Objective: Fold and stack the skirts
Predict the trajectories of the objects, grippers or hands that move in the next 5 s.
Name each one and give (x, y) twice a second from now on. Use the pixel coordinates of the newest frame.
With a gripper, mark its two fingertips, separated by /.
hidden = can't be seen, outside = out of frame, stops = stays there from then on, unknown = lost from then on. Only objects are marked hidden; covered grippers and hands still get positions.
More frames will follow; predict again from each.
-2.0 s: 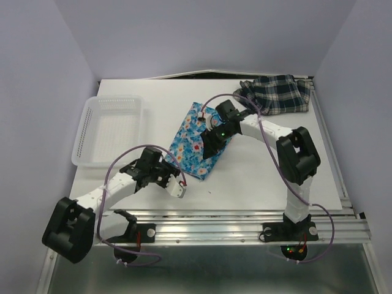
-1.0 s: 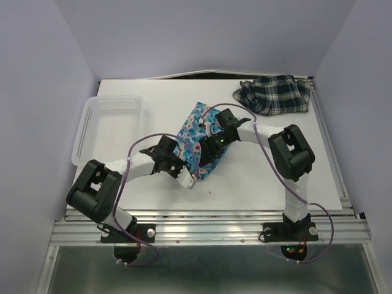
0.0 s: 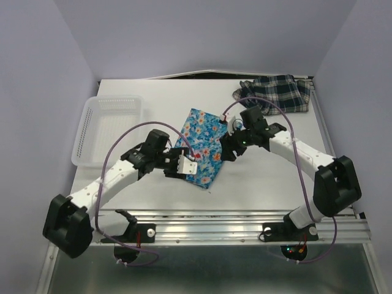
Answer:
robot's left gripper: (187, 158)/(185, 172) (163, 139)/(171, 152) (159, 140)/(166, 154) (166, 169)/(162, 184) (186, 168)/(182, 183) (183, 166)/(180, 181) (183, 169)/(180, 184) (187, 165)/(184, 179) (188, 169)/(184, 183) (188, 164)/(186, 178) (188, 168)/(186, 180)
robot's right gripper: (220, 158)/(227, 150) (201, 189)/(205, 178) (198, 177)/(198, 176) (203, 173)/(203, 173) (202, 172)/(203, 171) (201, 180)/(204, 172) (201, 173)/(201, 173) (201, 179)/(201, 179) stops

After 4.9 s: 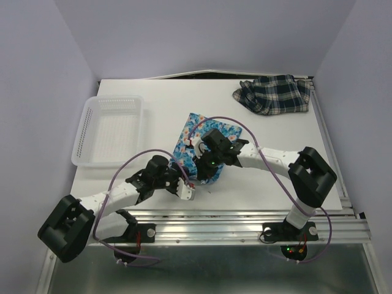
blue floral skirt: (205, 148) (204, 152) (206, 159) (205, 164) (201, 168) (198, 169) stops
robot's left gripper: (188, 168)/(185, 182) (187, 174)/(187, 174) (189, 177)/(189, 177) (191, 178)/(191, 178) (194, 171)/(194, 171) (200, 159)/(200, 159) (199, 159)/(199, 159) (199, 159)/(199, 159) (198, 159)/(198, 160) (199, 155)/(199, 155) (200, 152)/(199, 156)
robot's right gripper: (198, 178)/(198, 178) (196, 182)/(201, 173) (206, 141)/(214, 135) (210, 148)/(214, 145) (208, 156)/(211, 152) (204, 162)/(207, 159) (203, 163)/(207, 159) (200, 151)/(205, 147) (206, 154)/(209, 152) (206, 158)/(207, 157) (206, 158)/(207, 157)

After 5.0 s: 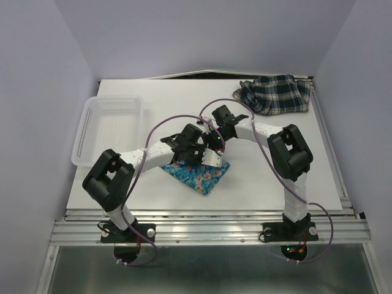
robot's left gripper: (200, 153)/(199, 156) (200, 148)/(199, 157) (194, 129)/(194, 140) (186, 145)/(192, 152) (186, 143)/(193, 148) (187, 144)/(194, 148) (188, 147)/(195, 151) (204, 159)/(210, 165) (214, 168)/(214, 168) (219, 167)/(219, 167) (193, 127)/(200, 132)
robot's right gripper: (206, 158)/(207, 157) (206, 140)/(211, 137) (221, 121)/(227, 118) (220, 162)/(226, 162) (216, 164)/(223, 166) (218, 159)/(218, 159) (222, 158)/(224, 158) (224, 164)/(226, 164) (223, 164)/(225, 165) (223, 165)/(224, 165) (209, 155)/(214, 154)

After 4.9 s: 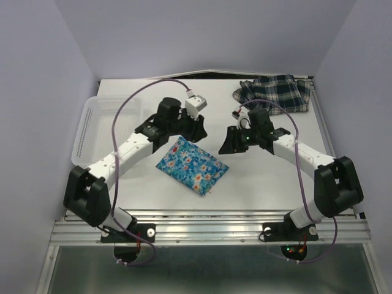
blue floral skirt: (192, 166) (196, 158) (200, 152) stops
robot's left gripper: (203, 131)/(208, 136) (192, 149)/(198, 151) (185, 138)/(192, 141) (190, 114)/(200, 123) (201, 117)/(209, 126) (198, 116)/(207, 126) (201, 112)/(209, 125) (206, 115)/(208, 131) (213, 120)/(213, 135) (213, 133)/(213, 133) (211, 133)/(211, 133)
robot's right gripper: (218, 153)/(223, 152) (201, 184)/(205, 183) (214, 148)/(220, 144) (231, 136)/(240, 136) (226, 141)/(235, 142) (224, 136)/(225, 137) (223, 132)/(223, 132) (221, 135)/(221, 135) (218, 133)/(218, 133) (216, 135)/(219, 132) (222, 137)/(231, 135)

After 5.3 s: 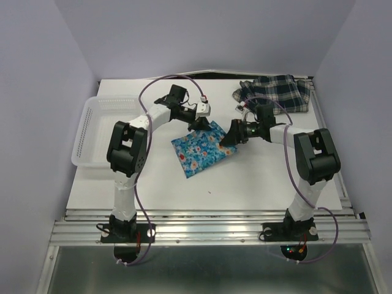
blue floral skirt: (204, 149) (203, 146) (204, 143) (209, 130) (219, 112) (229, 103) (228, 142) (228, 141) (231, 139) (236, 144) (240, 148)
robot's left gripper: (212, 129)/(212, 129) (212, 126)/(212, 126) (212, 123)/(212, 123) (210, 115)/(211, 128) (187, 88)/(198, 104) (185, 109)/(196, 122) (186, 115)/(197, 127) (198, 137)/(210, 143) (197, 137)/(209, 139) (204, 137)/(216, 140) (204, 137)/(216, 140)
robot's right gripper: (219, 144)/(226, 143) (217, 146)/(220, 145) (216, 148)/(220, 149) (218, 142)/(219, 142) (225, 108)/(226, 108) (232, 102)/(233, 101) (237, 150)/(238, 150) (238, 135)/(239, 136) (241, 155)/(241, 156) (243, 154)/(256, 163) (251, 155)/(265, 166)

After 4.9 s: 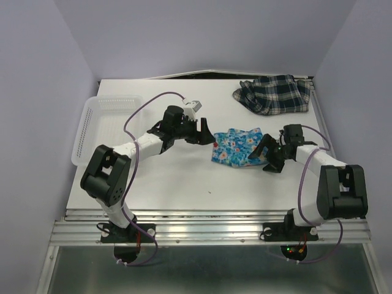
blue floral skirt: (240, 148) (241, 147) (242, 147) (242, 147) (242, 147) (242, 143) (235, 150) (226, 159) (222, 161) stops
robot's left gripper: (204, 137)/(216, 140) (205, 139)/(216, 141) (209, 129)/(220, 134) (206, 133)/(215, 135) (213, 137)/(219, 137) (213, 134)/(213, 134) (202, 127)/(202, 127) (169, 131)/(181, 133) (178, 153)/(181, 166) (185, 173)/(181, 179) (194, 170)/(188, 177)
robot's right gripper: (249, 157)/(262, 168) (250, 152)/(262, 164) (258, 147)/(273, 154) (254, 134)/(265, 137) (253, 131)/(259, 133) (252, 121)/(252, 121) (233, 151)/(233, 151) (220, 171)/(224, 159) (237, 152)/(245, 147) (233, 147)/(240, 143) (231, 142)/(238, 139)

